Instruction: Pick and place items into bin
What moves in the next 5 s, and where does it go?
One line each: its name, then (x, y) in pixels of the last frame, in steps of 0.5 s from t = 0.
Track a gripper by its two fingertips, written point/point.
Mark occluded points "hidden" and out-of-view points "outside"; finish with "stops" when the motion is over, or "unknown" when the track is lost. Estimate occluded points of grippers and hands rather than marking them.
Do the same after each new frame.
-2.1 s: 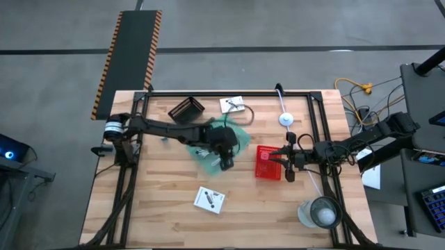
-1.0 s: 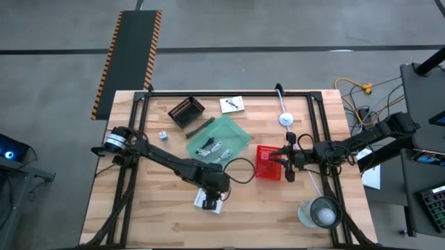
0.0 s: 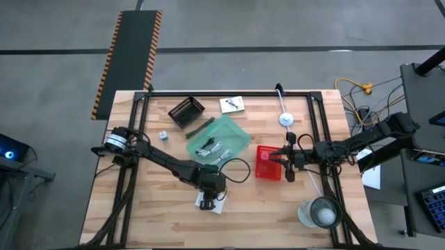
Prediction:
white printed box: (211, 200) (212, 199) (213, 201) (213, 203) (218, 200) (222, 194) (222, 163) (210, 129) (196, 109) (188, 107) (186, 109)
robot's left gripper: (218, 192)/(218, 196) (217, 193)/(217, 193) (216, 196)/(216, 196) (219, 196)/(219, 196) (223, 195)/(223, 195) (227, 185)/(227, 185) (222, 153)/(222, 153) (210, 112)/(210, 112) (192, 97)/(192, 97) (184, 96)/(184, 96) (184, 99)/(184, 100)

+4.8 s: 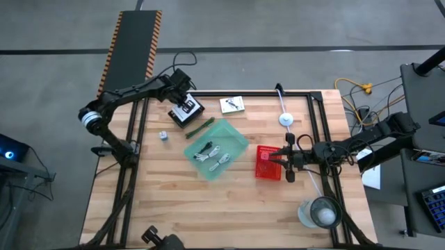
robot's left gripper: (183, 99)/(183, 99) (184, 101)/(184, 102) (183, 100)/(186, 103) (181, 99)/(186, 104) (190, 114)/(193, 120) (197, 123)/(200, 131) (175, 134)/(179, 145) (167, 127)/(170, 139) (162, 128)/(163, 140) stops

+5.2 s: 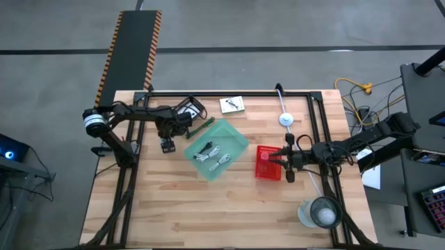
blue and white charger: (163, 136) (163, 136) hidden hidden (216, 142) (227, 143) (241, 145) (255, 147) stops
robot's left gripper: (165, 133)/(166, 144) (166, 137)/(167, 144) (163, 139)/(164, 144) (183, 132)/(184, 137) (213, 138)/(214, 144) (237, 135)/(237, 141) (247, 141)/(246, 146) (260, 145)/(259, 150) (260, 146)/(259, 151) (260, 147)/(259, 153) (259, 142)/(257, 155)
robot's right gripper: (267, 159)/(267, 156) (267, 159)/(267, 156) (267, 159)/(267, 156) (267, 159)/(267, 156) (267, 159)/(267, 156) (267, 160)/(267, 154) (266, 160)/(268, 152) (259, 159)/(260, 152) (255, 155)/(256, 148) (255, 154)/(256, 149) (256, 150)/(257, 145)

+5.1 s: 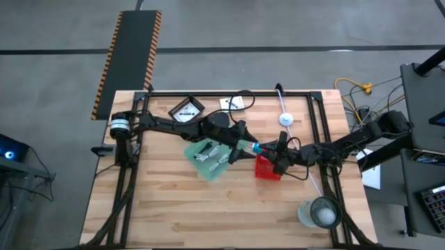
blue and white charger: (256, 148) (263, 155) (270, 168) (266, 166) (262, 165) stops
robot's left gripper: (258, 142)/(256, 156) (250, 144)/(249, 158) (249, 144)/(248, 159) (244, 142)/(243, 156) (233, 126)/(236, 139) (223, 113)/(227, 128) (214, 98)/(219, 110) (224, 91)/(228, 103) (228, 95)/(231, 107) (231, 97)/(232, 109) (231, 99)/(233, 111)
robot's right gripper: (257, 151)/(258, 146) (265, 159)/(264, 153) (271, 171)/(270, 165) (271, 173)/(269, 165) (258, 158)/(259, 150) (268, 155)/(269, 149) (268, 144)/(270, 138) (268, 137)/(270, 133) stops

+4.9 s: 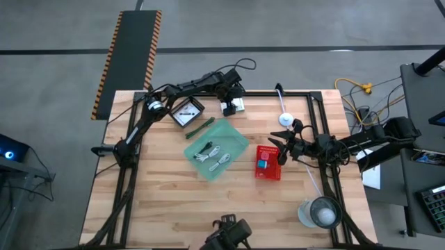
robot's left gripper: (231, 99)/(233, 111) (231, 101)/(234, 112) (224, 104)/(227, 115) (219, 106)/(218, 114) (201, 104)/(202, 109) (199, 113)/(201, 117) (200, 120)/(204, 125) (198, 119)/(202, 125) (199, 122)/(202, 129) (199, 125)/(201, 131) (200, 128)/(200, 128)
robot's right gripper: (267, 137)/(269, 134) (267, 137)/(269, 134) (267, 137)/(269, 134) (267, 137)/(269, 132) (256, 135)/(259, 125) stops

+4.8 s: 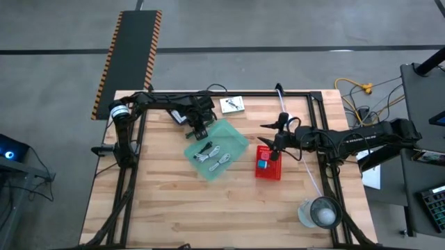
dark green bundled cable: (200, 128) (201, 124) (208, 127) (215, 131) (220, 139) (223, 141) stops
robot's left gripper: (199, 127)/(200, 130) (201, 124)/(201, 124) (202, 118)/(202, 118) (214, 132)/(214, 132) (222, 136)/(222, 136) (225, 138)/(224, 139) (227, 132)/(224, 138) (213, 125)/(211, 134) (191, 125)/(193, 132) (185, 140)/(185, 140) (182, 138)/(182, 138)
robot's right gripper: (257, 136)/(259, 126) (257, 136)/(259, 126) (258, 134)/(261, 124) (259, 132)/(262, 122) (259, 133)/(262, 123) (260, 134)/(262, 124) (260, 134)/(262, 124) (260, 134)/(262, 124) (259, 134)/(262, 124) (259, 132)/(262, 122) (254, 117)/(257, 107)

